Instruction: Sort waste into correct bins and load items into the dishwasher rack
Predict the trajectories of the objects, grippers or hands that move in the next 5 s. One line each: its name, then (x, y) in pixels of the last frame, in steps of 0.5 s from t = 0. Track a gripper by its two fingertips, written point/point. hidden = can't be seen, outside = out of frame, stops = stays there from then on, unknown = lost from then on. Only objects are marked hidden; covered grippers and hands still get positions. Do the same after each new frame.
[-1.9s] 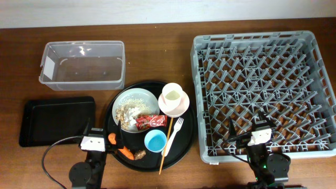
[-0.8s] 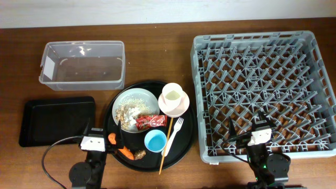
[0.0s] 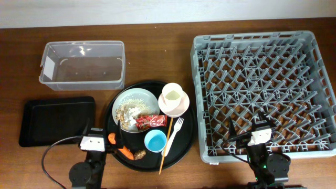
crumpled white tissue: (133, 113) (133, 113) (133, 113) (133, 113) (133, 113) hidden hidden hidden (109, 67) stops
red snack wrapper: (151, 122) (151, 122) (151, 122) (151, 122) (151, 122) (151, 122) (151, 122) (149, 126) (148, 131) (148, 133) (147, 134)
robot's left gripper: (90, 119)/(119, 121) (87, 123)/(116, 125) (98, 108)/(124, 110) (117, 116)/(135, 116) (126, 120)/(134, 120) (129, 111)/(129, 111) (105, 64)/(112, 64) (128, 102)/(145, 103) (145, 117)/(158, 122) (149, 118)/(151, 118) (140, 131)/(150, 135)
robot's right gripper: (230, 117)/(258, 111) (226, 124)/(251, 120) (231, 125)/(257, 127) (234, 124)/(261, 126) stops

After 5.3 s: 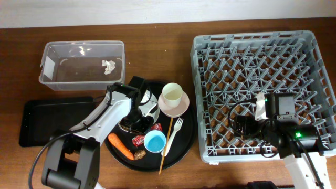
red snack wrapper: (147, 134) (138, 118) hidden (94, 72) (94, 72) (94, 72) hidden hidden hidden hidden hidden
blue cup: (155, 141) (155, 141) (155, 141) (160, 134) (175, 113) (191, 98) (203, 99) (206, 96) (228, 98) (301, 119) (292, 126)
robot's left gripper: (145, 135)/(145, 135) (126, 71)/(126, 71) (102, 63)/(119, 64) (139, 131)/(154, 134) (146, 140)/(146, 140) (184, 97)/(184, 97) (192, 100)/(192, 100) (190, 98)/(192, 101) (134, 97)/(148, 98) (124, 97)/(139, 98) (123, 97)/(141, 97)
robot's right gripper: (234, 124)/(261, 126) (234, 124)/(261, 126) (234, 124)/(261, 126) (234, 124)/(261, 126) (234, 124)/(261, 126) (212, 108)/(233, 98) (200, 115)/(206, 96) (201, 111)/(204, 96) (228, 99)/(240, 96) (299, 117)/(314, 127) (273, 108)/(293, 124)

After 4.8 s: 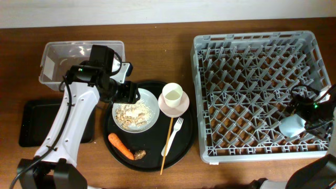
cream cup: (172, 94) (172, 94) (172, 98) (175, 86) (193, 89) (202, 92) (253, 106) (274, 112) stops
pink bowl: (174, 103) (174, 103) (174, 103) (174, 103) (174, 103) (174, 103) (174, 103) (174, 103) (174, 103) (174, 103) (176, 94)
robot's left gripper: (124, 97)/(139, 98) (144, 91)/(162, 95) (164, 94)/(165, 95) (167, 77)/(167, 77) (185, 85)/(185, 85) (177, 90)/(183, 89) (147, 98)/(157, 98) (146, 98)/(157, 98) (143, 95)/(157, 96) (161, 100)/(162, 100) (157, 95)/(157, 95)
robot's right gripper: (284, 112)/(306, 129) (245, 105)/(269, 112) (243, 106)/(268, 112) (233, 97)/(254, 97) (192, 108)/(197, 92) (198, 101)/(205, 93) (275, 106)/(289, 112) (265, 101)/(290, 113) (200, 101)/(224, 95) (201, 101)/(224, 96) (206, 99)/(229, 94)

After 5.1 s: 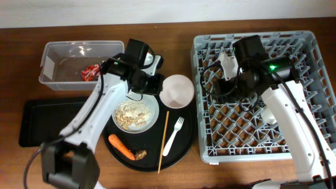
pink bowl: (177, 91) (188, 97) (192, 97) (240, 70) (282, 57) (261, 64) stops
white plastic fork: (173, 136) (173, 136) (173, 136) (173, 136) (173, 136) (173, 136) (173, 136) (173, 136) (169, 139) (193, 120) (214, 102)
wooden chopstick: (163, 142) (165, 142) (165, 142) (165, 142) (165, 142) (165, 142) (165, 142) (165, 142) (170, 142) (195, 128) (217, 114)
robot's left gripper: (161, 90)/(161, 90) (174, 92)/(174, 92) (176, 93)/(176, 93) (127, 85)/(139, 84) (122, 84)/(134, 82) (121, 85)/(135, 83) (93, 104)/(118, 100) (86, 111)/(112, 104) stops
robot's right gripper: (212, 96)/(224, 93) (206, 96)/(221, 94) (209, 97)/(209, 97) (264, 69)/(264, 69) (275, 62)/(283, 61) (252, 69)/(282, 73) (188, 108)/(215, 105) (156, 139)/(172, 137) (168, 143)/(169, 143) (191, 124)/(192, 124) (214, 108)/(214, 108)

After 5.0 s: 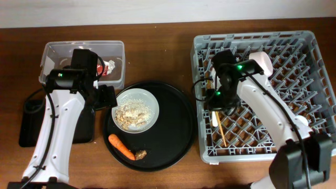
white plastic fork: (214, 102) (212, 105) (210, 111) stops
wooden chopstick: (217, 114) (213, 115) (208, 115) stops
grey plate: (135, 111) (135, 111) (135, 111) (135, 111) (131, 111) (122, 110) (110, 110) (78, 107) (77, 104) (75, 104) (73, 103)
rice and food scraps: (132, 114) (132, 114) (132, 114) (132, 114) (128, 114) (121, 114) (109, 114) (76, 114) (73, 121) stops
orange carrot: (121, 147) (121, 147) (121, 147) (121, 147) (119, 149) (116, 151) (114, 153) stops
brown food lump: (141, 155) (141, 155) (141, 155) (141, 155) (139, 156) (136, 159) (134, 161) stops
round black tray: (150, 126) (150, 126) (150, 126) (150, 126) (148, 127) (145, 129) (143, 131) stops
robot's left gripper: (85, 110)/(112, 104) (85, 110)/(112, 104) (97, 101)/(122, 95) (154, 106)/(168, 104) (158, 110)/(158, 110) (147, 113)/(147, 113) (130, 105)/(130, 105) (101, 96)/(101, 96) (91, 93)/(91, 93) (82, 98)/(82, 98) (76, 95)/(76, 95)
robot's right gripper: (214, 108)/(214, 108) (204, 109)/(219, 109) (247, 96)/(271, 101) (256, 100)/(281, 106) stops

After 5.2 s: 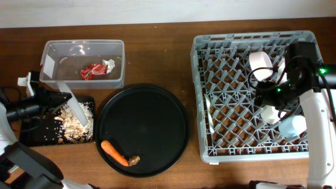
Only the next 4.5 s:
grey plate: (72, 103) (99, 89) (137, 67) (194, 60) (217, 63) (207, 70) stops
orange carrot: (114, 153) (114, 153) (114, 153) (114, 153) (114, 153) (115, 153) (119, 151) (122, 150) (108, 143) (75, 131)
robot's left gripper: (72, 96)/(72, 96) (71, 94)/(71, 94) (125, 79)/(125, 79) (217, 57)/(217, 57) (221, 71)/(222, 71) (158, 89)/(176, 82) (110, 143)/(135, 133) (115, 153)/(132, 143) (111, 140)/(117, 136) (54, 123)/(58, 116)
robot's right gripper: (256, 101)/(281, 107) (256, 102)/(281, 107) (264, 111)/(291, 117) (282, 116)/(310, 128) (282, 115)/(309, 127) stops

